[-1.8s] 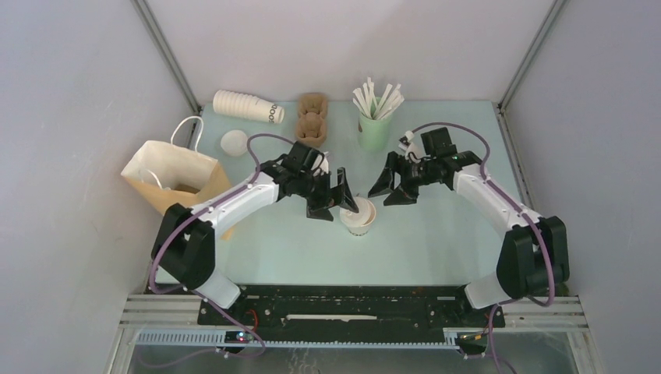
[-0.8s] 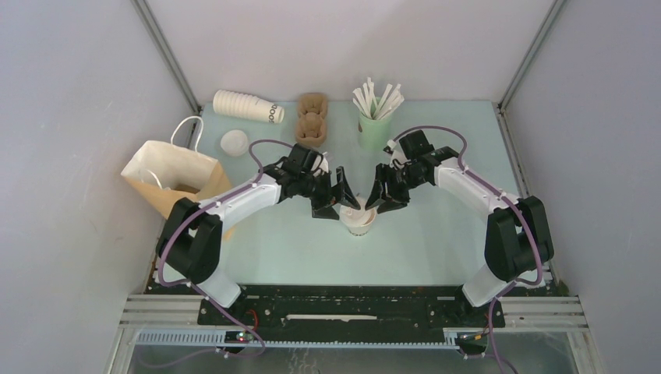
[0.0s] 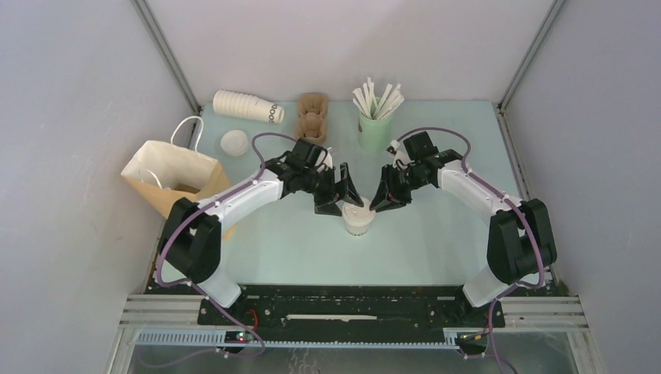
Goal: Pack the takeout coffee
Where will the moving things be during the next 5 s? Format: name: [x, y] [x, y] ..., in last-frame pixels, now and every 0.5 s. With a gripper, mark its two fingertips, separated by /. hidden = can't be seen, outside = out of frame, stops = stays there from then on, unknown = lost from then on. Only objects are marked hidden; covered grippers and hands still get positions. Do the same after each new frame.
robot's left gripper: [343, 214]/[362, 205] [335, 218]/[356, 211] [332, 220]/[348, 214] [333, 217]/[349, 212] [335, 218]/[350, 213] [331, 219]/[350, 213] [314, 187]/[341, 183] [262, 184]/[292, 179] [201, 178]/[236, 165] [168, 183]/[207, 167] [168, 185]/[207, 169]
robot's right gripper: [371, 208]/[376, 210] [367, 206]/[379, 210] [367, 213]/[376, 218] [366, 208]/[375, 217] [364, 205]/[370, 214] [362, 216]/[371, 224] [360, 200]/[382, 201] [344, 214]/[368, 199] stops

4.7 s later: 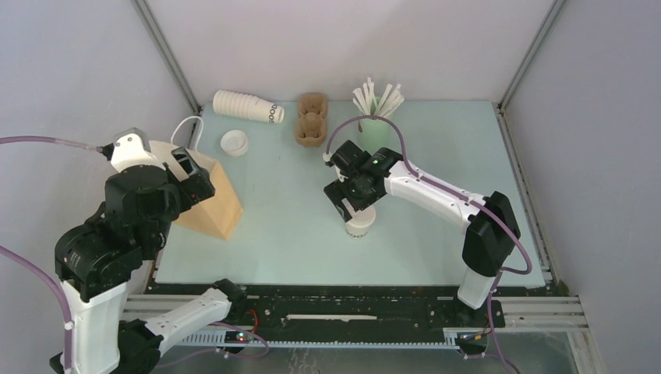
white lidded coffee cup: [358, 219] [358, 219] [358, 219] [362, 217] [369, 213] [379, 200] [393, 188] [416, 160] [403, 155] [401, 156] [409, 158]
brown paper bag: [184, 189] [184, 189] [184, 189] [184, 189] [184, 189] [199, 188] [320, 219] [344, 179] [359, 181] stops
robot's left gripper: [167, 185]/[206, 169] [170, 186]/[209, 170] [171, 186]/[210, 171] [148, 189]/[187, 166] [158, 196]/[176, 175] [184, 168]/[184, 168] [320, 173]/[320, 173] [364, 134]/[364, 134] [348, 182]/[348, 182] [296, 145]/[326, 144] [318, 136]/[339, 137]
robot's right gripper: [347, 219]/[369, 203] [347, 219]/[370, 202] [348, 219]/[370, 205] [352, 214]/[373, 200] [362, 210]/[383, 198] [375, 198]/[397, 189] [394, 187]/[417, 181] [424, 159]/[449, 155] [406, 147]/[430, 145] [406, 150]/[431, 147] [415, 155]/[441, 152]

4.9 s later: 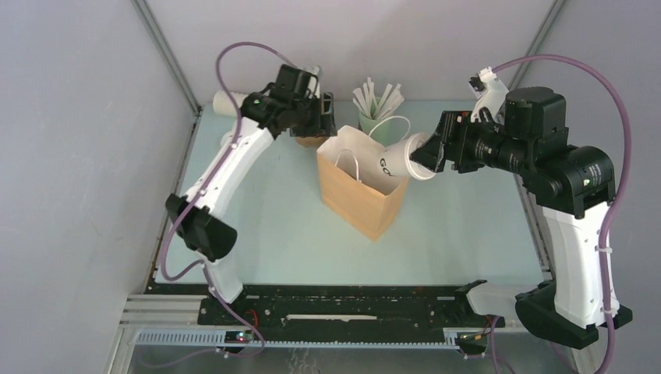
white lidded coffee cup: [408, 158] [412, 158] [408, 163] [379, 182] [359, 201] hidden hidden hidden hidden hidden hidden
brown paper bag: [362, 183] [362, 183] [364, 179] [359, 186] [355, 201] [357, 204] stops
robot's left gripper: [314, 133]/[336, 132] [330, 140]/[341, 141] [340, 138]/[340, 138] [322, 159]/[322, 159] [317, 180]/[317, 180] [319, 184]/[319, 184] [319, 188]/[319, 188] [319, 190]/[319, 190] [317, 191]/[317, 191] [320, 195]/[320, 195] [321, 200]/[321, 200]
robot's right gripper: [414, 154]/[440, 152] [419, 154]/[444, 152] [415, 160]/[441, 156] [386, 185]/[408, 166] [358, 222]/[373, 192] [357, 237]/[365, 207] [356, 233]/[360, 205] [362, 228]/[364, 201] [369, 224]/[368, 198] [371, 224]/[371, 198] [374, 219]/[375, 194]

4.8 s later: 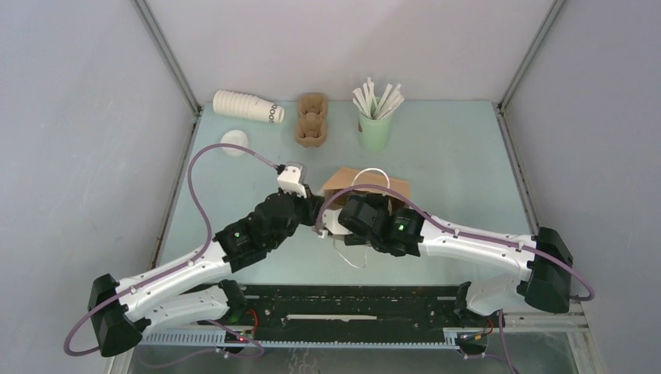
brown paper bag: [362, 204] [360, 205] [360, 203] [361, 202] [361, 202] [361, 202] [359, 200] [356, 198] [356, 205] [356, 210] [347, 209]
robot's left gripper: [323, 198]/[323, 198] [318, 201]/[318, 201] [319, 194]/[319, 194] [324, 200]/[324, 200] [324, 201]/[324, 201] [323, 202]/[323, 202] [323, 202]/[323, 202] [320, 202]/[320, 202] [317, 201]/[317, 201] [317, 214]/[317, 214] [306, 207]/[309, 208]
robot's right gripper: [373, 221]/[375, 195] [375, 224]/[376, 198] [376, 217]/[381, 191] [373, 208]/[379, 183] [372, 208]/[377, 183] [374, 206]/[379, 181] [372, 203]/[379, 179] [364, 197]/[371, 174] [359, 208]/[365, 184] [365, 229]/[370, 203] [356, 226]/[360, 201]

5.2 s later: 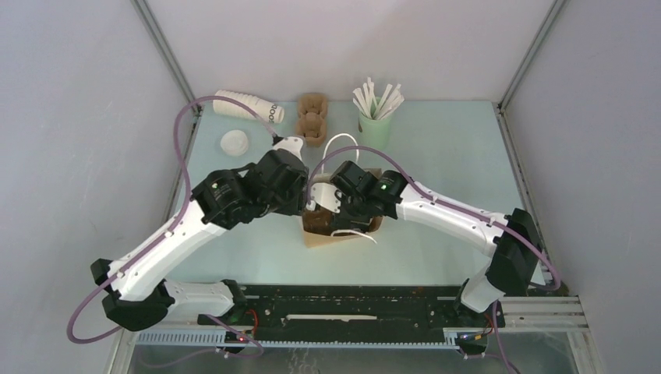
brown paper bag: [343, 208] [336, 203] [337, 200] [341, 203] [346, 212] [349, 217] stops
robot's left gripper: [292, 198]/[306, 201] [257, 169]/[284, 171] [246, 166]/[273, 168] [252, 169]/[279, 170] [258, 173]/[284, 174] [261, 178]/[286, 178] [261, 181]/[285, 181] [260, 180]/[284, 180] [261, 186]/[286, 189] stops
robot's right gripper: [354, 226]/[356, 200] [343, 222]/[345, 198] [337, 219]/[340, 195] [342, 223]/[346, 196] [348, 229]/[355, 201] [350, 223]/[359, 195] [342, 204]/[356, 174] [354, 133]/[384, 110] [386, 75]/[408, 78] [385, 87]/[395, 90] [385, 85]/[387, 86]

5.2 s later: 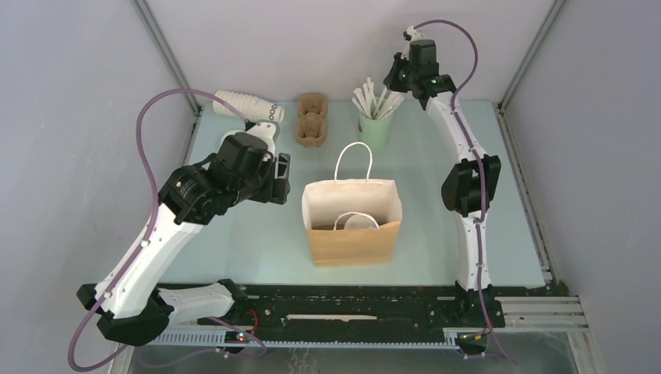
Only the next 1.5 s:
white wrapped straw: [385, 105] [398, 53] [362, 133] [338, 192]
robot's left gripper: [262, 182]/[288, 187] [254, 171]/[281, 172] [244, 165]/[271, 163] [238, 176]/[263, 172]
robot's right gripper: [386, 81]/[386, 81] [406, 33]/[406, 33] [362, 145]/[362, 145] [332, 174]/[332, 174]

